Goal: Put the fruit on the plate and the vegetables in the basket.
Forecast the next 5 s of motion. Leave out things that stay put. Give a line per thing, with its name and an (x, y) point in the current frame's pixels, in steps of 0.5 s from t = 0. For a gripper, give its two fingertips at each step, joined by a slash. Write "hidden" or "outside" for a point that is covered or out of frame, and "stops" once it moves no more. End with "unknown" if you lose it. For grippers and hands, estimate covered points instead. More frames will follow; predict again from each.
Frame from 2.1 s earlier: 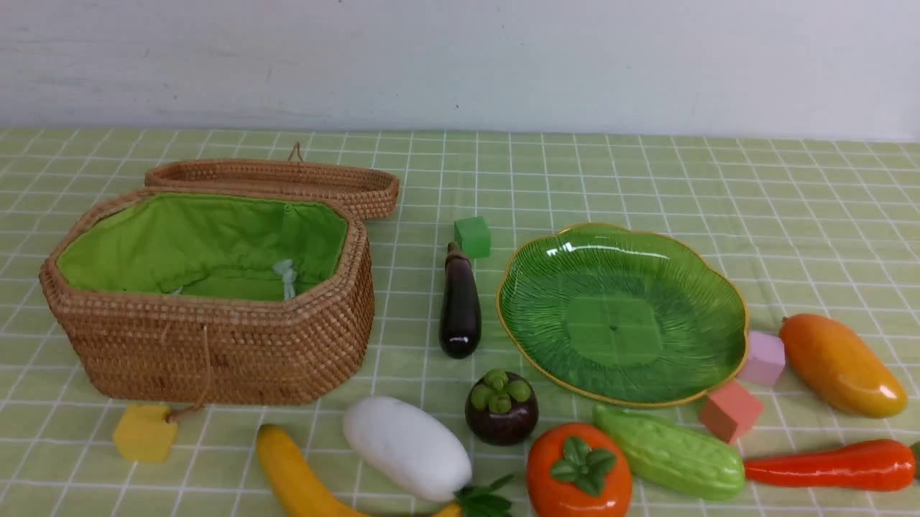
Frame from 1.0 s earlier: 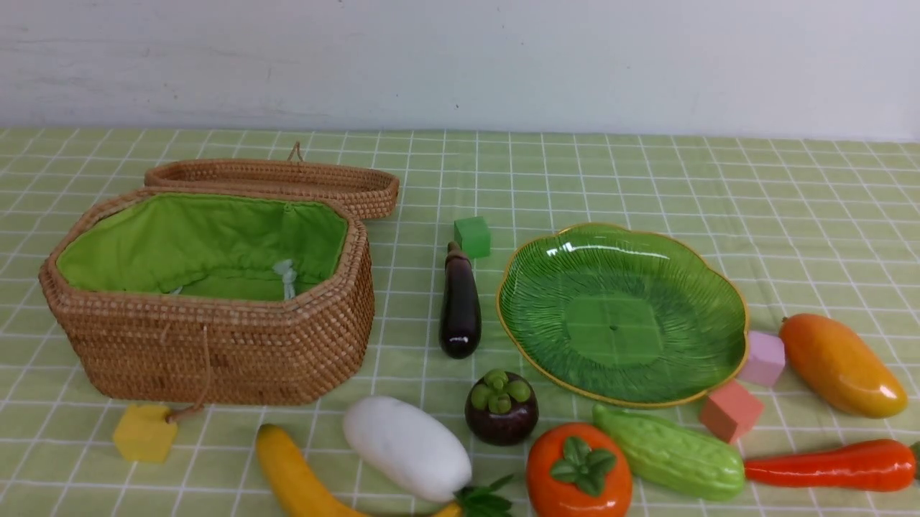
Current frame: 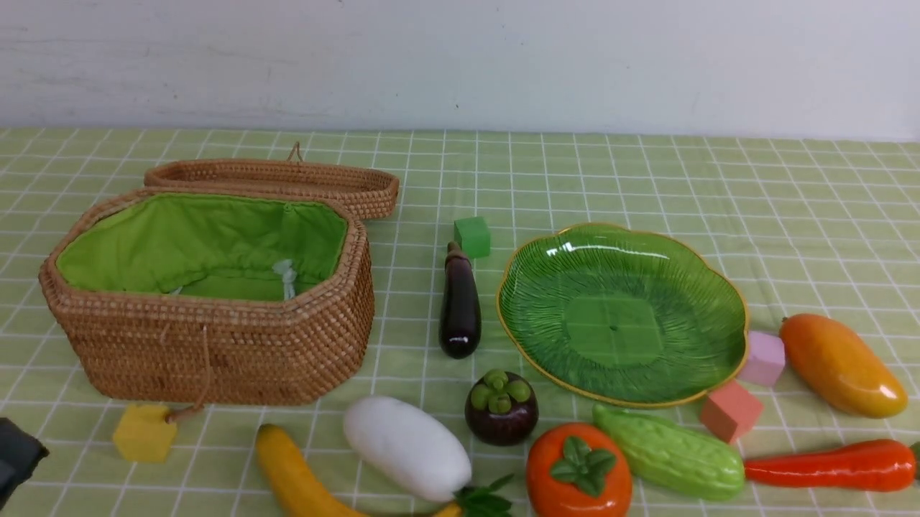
yellow banana: (328, 500) (328, 500) (328, 500) (328, 500) (323, 501) (312, 505) (301, 509) (350, 472) (488, 373) (600, 304) (630, 307)
white radish with green leaves: (417, 454) (417, 454) (417, 454) (417, 454) (416, 451) (412, 444) (409, 438) (406, 434) stops
robot's left gripper: (21, 443)/(21, 443) (185, 468)/(185, 468) (273, 460)/(273, 460) outside (328, 488)/outside (347, 490)/outside outside outside (470, 399)/(491, 442) (628, 281)/(655, 308) (635, 295)/(658, 322)

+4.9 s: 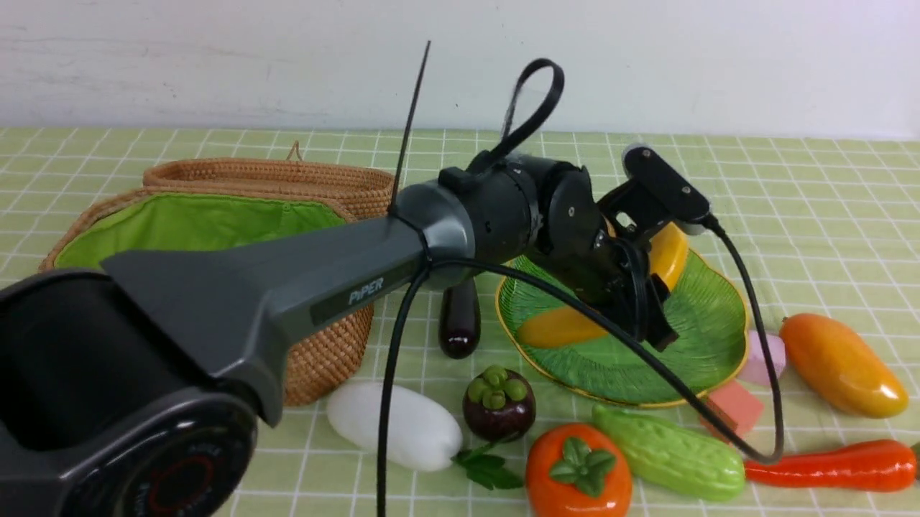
yellow banana: (621, 302) (667, 327) (651, 329) (634, 331) stops
white radish with green leaves: (405, 431) (405, 431) (405, 431) (405, 431) (405, 431) (404, 432) (400, 435) (395, 438) stops
robot's left gripper: (636, 292)/(659, 318) (628, 273)/(676, 327) (599, 245)/(599, 245) (409, 429)/(409, 434) (417, 382)/(404, 461) (419, 396)/(403, 451) (417, 396)/(400, 452) (408, 406)/(391, 462) stops

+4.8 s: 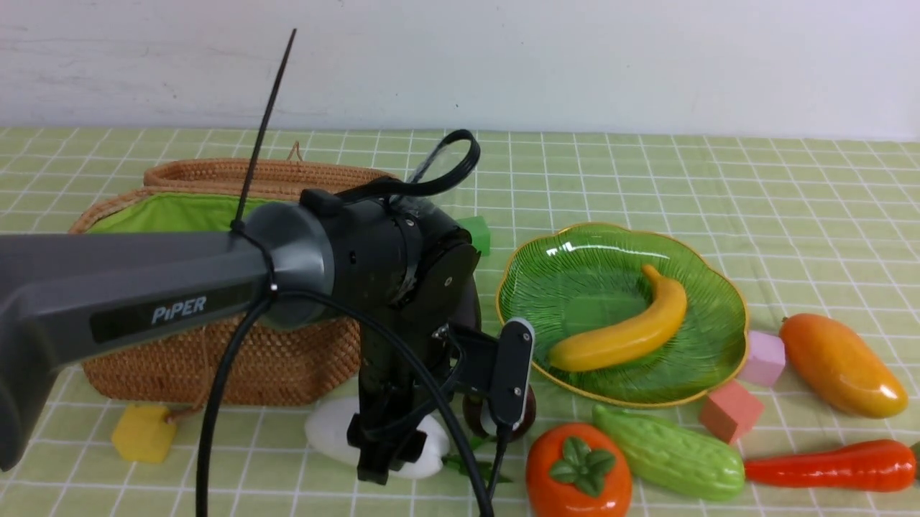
white radish with green leaves: (388, 442) (390, 434) (392, 425) (392, 427) (387, 461) (386, 461) (383, 451) (380, 417) (270, 218) (178, 214) (191, 219)
robot's left gripper: (405, 407)/(390, 460) (406, 406)/(394, 448) (404, 416)/(404, 416) (402, 418)/(402, 418) (417, 377)/(403, 444) (401, 428)/(385, 509) (386, 430)/(383, 492) (390, 399)/(391, 467) (258, 197)/(286, 255) (178, 200)/(209, 247) (191, 204)/(225, 251)

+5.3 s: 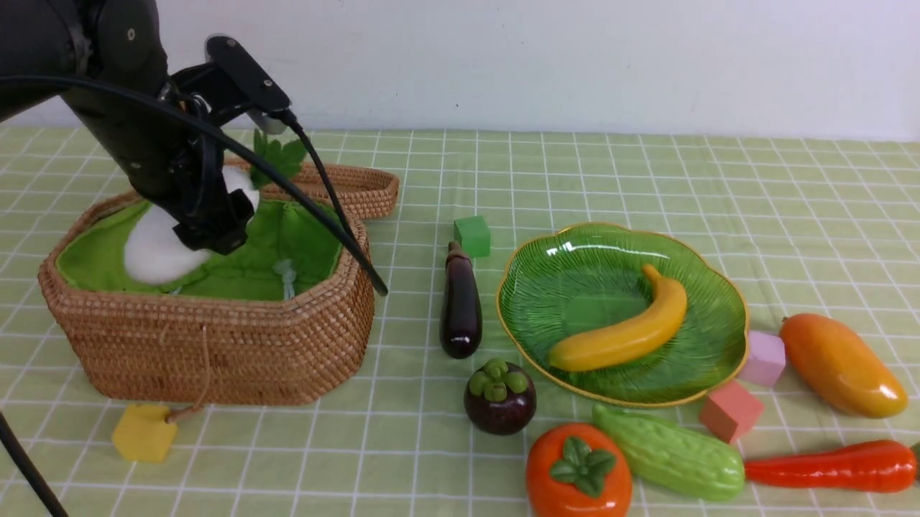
white radish with green leaves: (198, 221) (262, 272) (279, 286) (279, 286) (279, 286) hidden hidden hidden (279, 286) stops
purple eggplant: (460, 306) (460, 306) (460, 306) (460, 306) (460, 306) (459, 306) (455, 306) (453, 306) (447, 276) (368, 264) (262, 261)
robot's left gripper: (194, 195)/(233, 244) (199, 173)/(246, 209) (431, 300)/(431, 300) (453, 293)/(496, 311) (442, 284)/(484, 304) (445, 292)/(486, 313) (439, 300)/(479, 321) (438, 308)/(473, 326) (427, 273)/(465, 292) (386, 178)/(418, 218) (167, 182)/(193, 218)

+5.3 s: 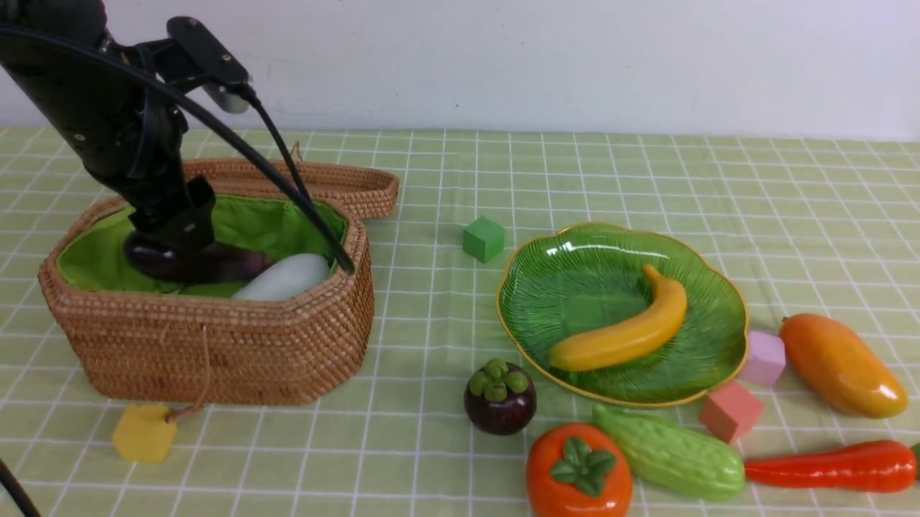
purple eggplant: (191, 258) (200, 291) (201, 297) hidden hidden hidden hidden (201, 297) hidden hidden (201, 297)
dark purple mangosteen: (500, 398) (500, 398) (502, 399) (506, 402) (510, 405) (515, 409) (478, 413) (546, 291) (588, 271) stops
robot's left gripper: (162, 193)/(200, 243) (237, 171)/(254, 187) (453, 335)/(454, 337) (472, 375)/(495, 446) (501, 367)/(515, 436) (504, 394)/(514, 453) (468, 394)/(475, 451) (501, 263)/(532, 318) (565, 259)/(603, 303) (561, 252)/(611, 303) (551, 182)/(560, 187)

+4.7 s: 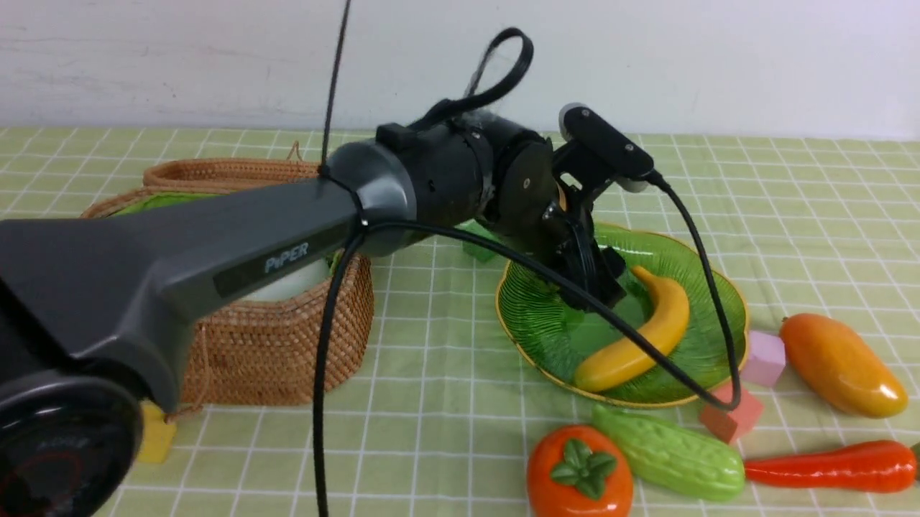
orange persimmon: (579, 474) (579, 474) (579, 474) (579, 474) (580, 475) (582, 479) (585, 482) (586, 483) (584, 484) (572, 497) (568, 504)
robot's left gripper: (559, 241)/(604, 284) (512, 141)/(512, 141) (271, 365)/(271, 365) (131, 463)/(131, 463) (118, 472)/(118, 472) (118, 473)/(118, 473) (118, 473)/(118, 473) (118, 474)/(118, 474) (117, 480)/(117, 480) stops
robot's right gripper: outside outside (889, 422)/(897, 417) (715, 455)/(722, 451) (580, 504)/(625, 476) (525, 510)/(594, 461) (524, 510)/(587, 465) outside/(590, 469) (546, 511)/(587, 472) (555, 506)/(561, 502) (556, 506)/(560, 503)

